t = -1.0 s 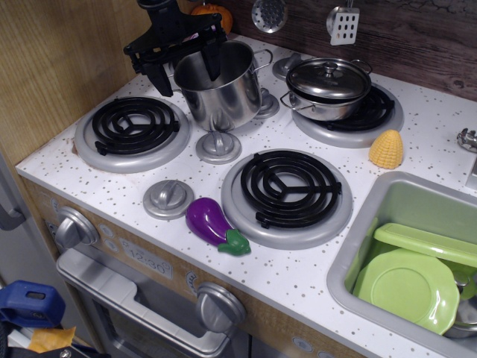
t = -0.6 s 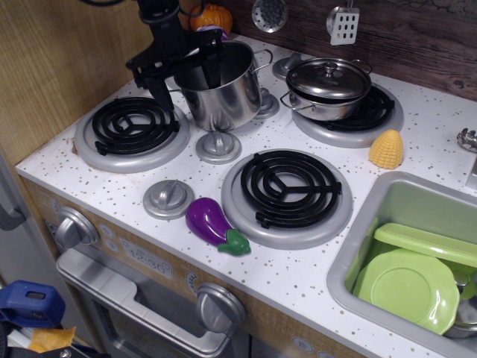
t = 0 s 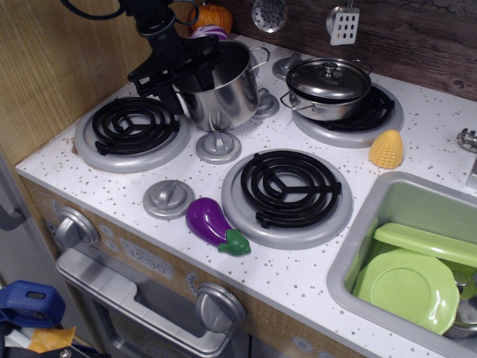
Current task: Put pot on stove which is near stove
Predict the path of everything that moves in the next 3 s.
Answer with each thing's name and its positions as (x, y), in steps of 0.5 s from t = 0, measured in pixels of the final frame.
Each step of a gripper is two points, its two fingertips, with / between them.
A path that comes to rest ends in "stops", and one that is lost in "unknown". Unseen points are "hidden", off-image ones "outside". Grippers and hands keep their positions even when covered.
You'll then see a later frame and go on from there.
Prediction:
tall open steel pot: (218, 86) (227, 85) (208, 86) (187, 85) (164, 83) (146, 82) (139, 79)
black robot gripper: (179, 115)/(208, 95) (183, 110)/(194, 100) (165, 100)/(175, 94) (142, 95)/(153, 90) (118, 92)/(129, 87) (98, 91)/(110, 87) (92, 88)/(104, 84)

